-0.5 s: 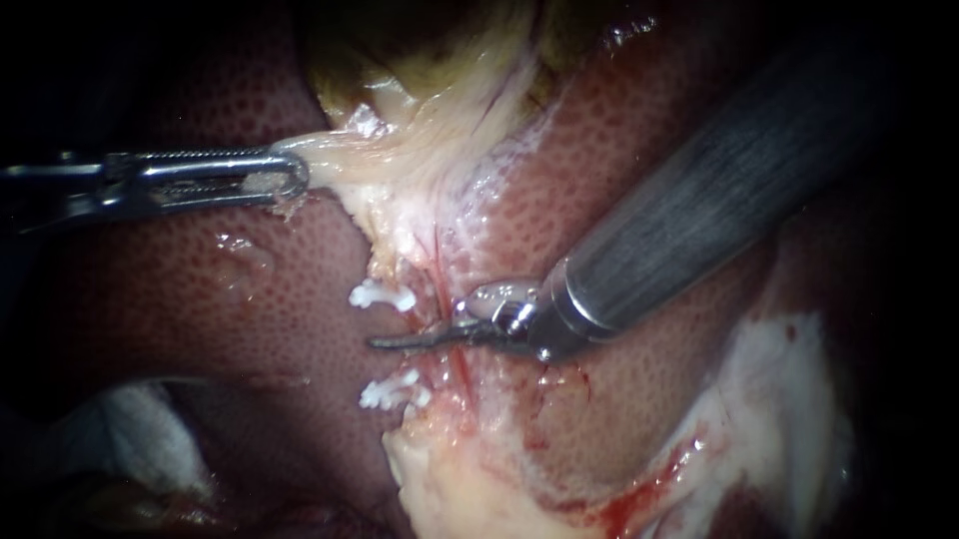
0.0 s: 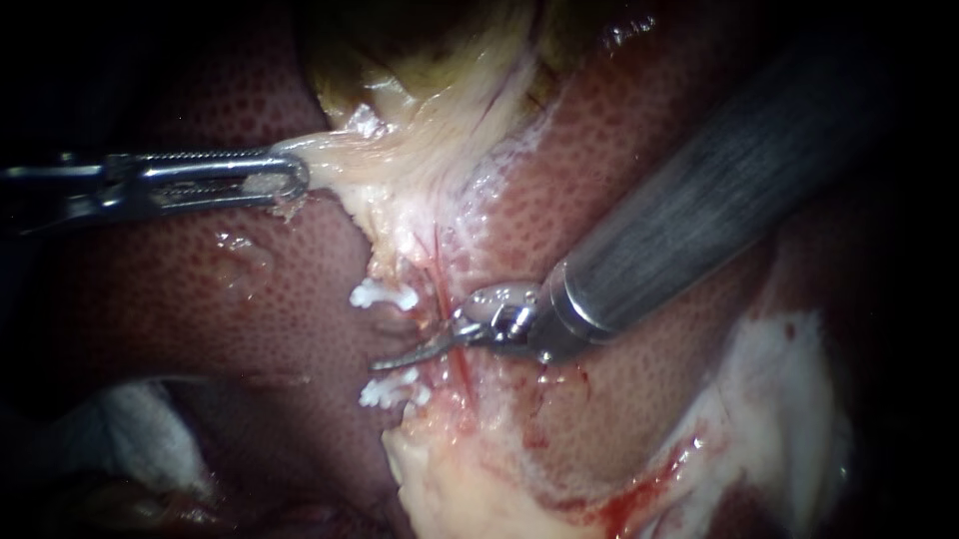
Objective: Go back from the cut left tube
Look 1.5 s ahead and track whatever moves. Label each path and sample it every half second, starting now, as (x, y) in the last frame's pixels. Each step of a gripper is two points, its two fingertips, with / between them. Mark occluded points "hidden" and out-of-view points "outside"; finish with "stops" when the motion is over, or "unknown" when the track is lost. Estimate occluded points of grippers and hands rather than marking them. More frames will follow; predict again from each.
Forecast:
right gripper (curved scissors): (376, 328)/(372, 367) (385, 331)/(381, 385) (477, 305)/(478, 367) (568, 279)/(575, 349)

